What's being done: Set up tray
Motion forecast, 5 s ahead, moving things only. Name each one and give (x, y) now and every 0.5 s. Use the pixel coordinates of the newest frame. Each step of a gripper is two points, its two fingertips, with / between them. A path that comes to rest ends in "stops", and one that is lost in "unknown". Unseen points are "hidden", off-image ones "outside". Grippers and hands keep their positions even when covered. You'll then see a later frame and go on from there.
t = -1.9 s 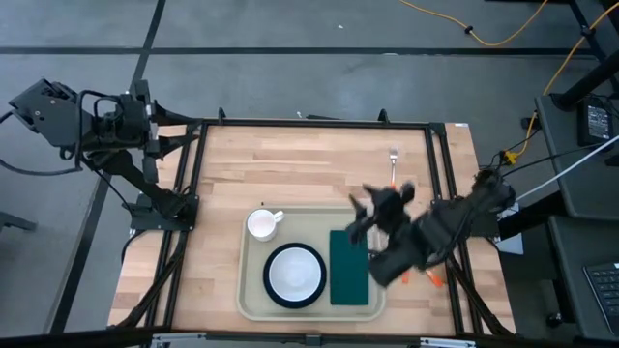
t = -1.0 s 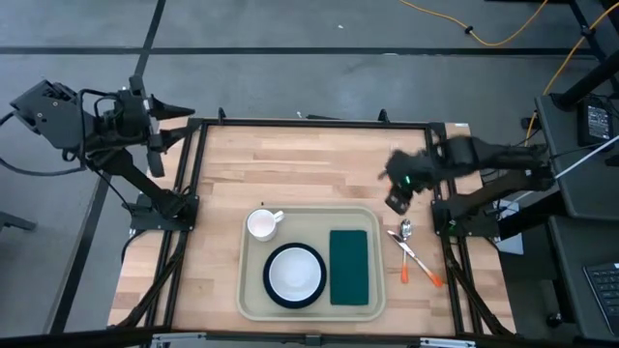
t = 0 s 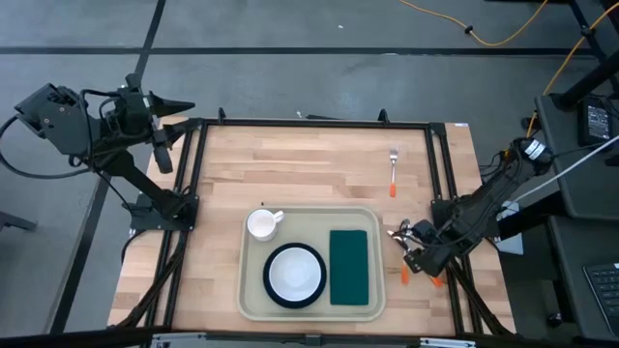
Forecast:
orange-handled knife: (415, 258) (415, 258) (415, 258) (415, 258) (415, 257) (408, 260) (393, 262) (377, 264) (362, 266) stops
robot's right gripper: (418, 262)/(428, 257) (415, 266)/(429, 257) (413, 270)/(426, 260) (415, 265)/(423, 260) (417, 263)/(419, 262) (411, 267)/(413, 266) (401, 271)/(403, 271) (374, 274)/(376, 274) (361, 273)/(362, 273) (360, 272)/(362, 272) (366, 276)/(368, 277)

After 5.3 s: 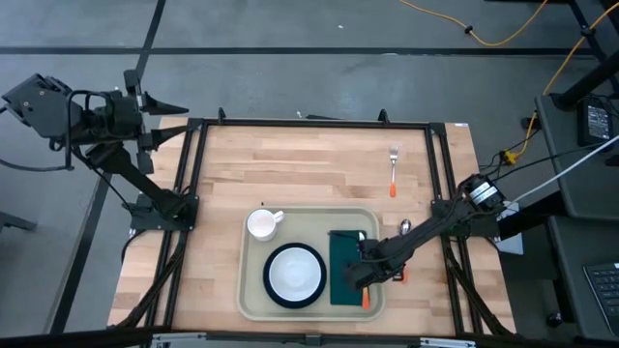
robot's right gripper: (363, 278)/(365, 278) (362, 275)/(364, 275) (363, 274)/(365, 274) (359, 275)/(362, 275) (356, 276)/(362, 276) (357, 272)/(366, 272) (385, 263)/(394, 263) (400, 250)/(416, 250) (402, 246)/(417, 246) (399, 244)/(413, 245) (390, 233)/(405, 233)

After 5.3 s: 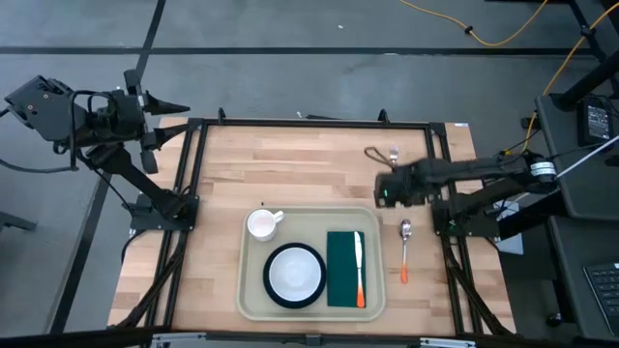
orange-handled fork: (393, 172) (393, 172) (393, 172) (393, 172) (393, 172) (393, 172) (397, 172) (386, 184) (369, 212) (354, 247) (353, 257)
robot's left gripper: (190, 109)/(194, 123) (190, 111)/(193, 125) (192, 110)/(196, 123) (193, 110)/(197, 124) (193, 109)/(197, 123) (191, 106)/(196, 119) (192, 106)/(196, 119) (192, 106)/(196, 119) (188, 103)/(192, 116) (178, 100)/(180, 114) (171, 98)/(173, 111)
robot's right gripper: (390, 205)/(405, 204) (383, 160)/(397, 160) (386, 167)/(399, 165) (387, 163)/(400, 161) (388, 167)/(401, 166) (390, 168)/(399, 168) (393, 169)/(394, 169) (386, 173)/(386, 173) (368, 198)/(368, 198) (341, 246)/(342, 246) (338, 261)/(338, 261)

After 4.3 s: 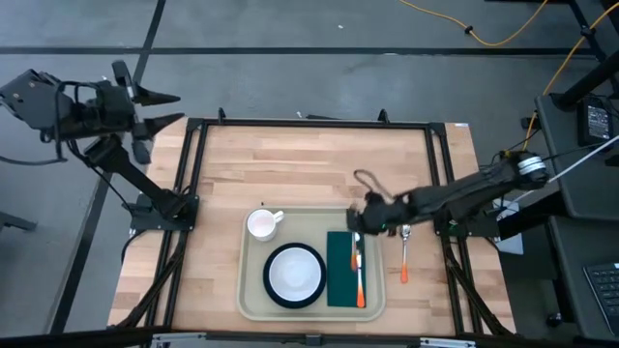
orange-handled fork: (354, 243) (353, 253) (353, 263) (352, 274) stops
robot's left gripper: (182, 100)/(186, 114) (172, 98)/(174, 112) stops
robot's right gripper: (352, 228)/(352, 228) (337, 256)/(338, 256) (350, 265)/(351, 265) (353, 265)/(353, 265) (348, 259)/(348, 259) (348, 259)/(348, 259) (346, 260)/(346, 260) (348, 263)/(348, 263) (349, 264)/(349, 264) (347, 265)/(350, 265) (351, 261)/(357, 262)

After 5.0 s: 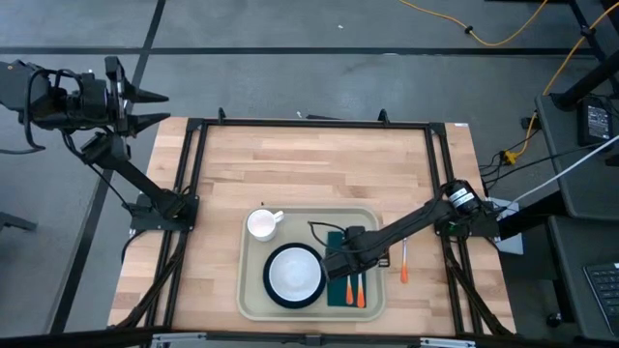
orange-handled spoon: (404, 250) (404, 250) (404, 250) (404, 250) (393, 252) (373, 255) (355, 259) (336, 264) stops
robot's right gripper: (351, 261)/(357, 262) (382, 252)/(395, 252) (401, 246)/(416, 246) (399, 248)/(409, 248) (398, 246)/(399, 247) (366, 246)/(366, 246) (336, 262)/(336, 262) (334, 260)/(335, 260) (336, 261)/(336, 261) (335, 263)/(335, 263) (334, 267)/(334, 267)

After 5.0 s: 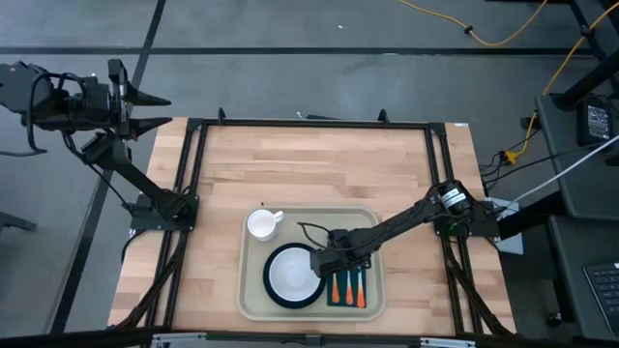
robot's left gripper: (174, 105)/(175, 120) (174, 105)/(175, 120) (174, 108)/(175, 122) (172, 118)/(170, 132) (190, 140)/(188, 152) (227, 173)/(226, 183) (216, 177)/(211, 185) (241, 190)/(239, 198) (244, 179)/(245, 187) stops
robot's right gripper: (334, 267)/(334, 267) (331, 268)/(335, 268) (341, 260)/(351, 259) (365, 171)/(377, 167) (437, 124)/(442, 113) (414, 175)/(414, 167) (423, 161)/(424, 152) (421, 162)/(423, 155) (417, 164)/(420, 156) (395, 188)/(393, 178) (387, 207)/(385, 197)

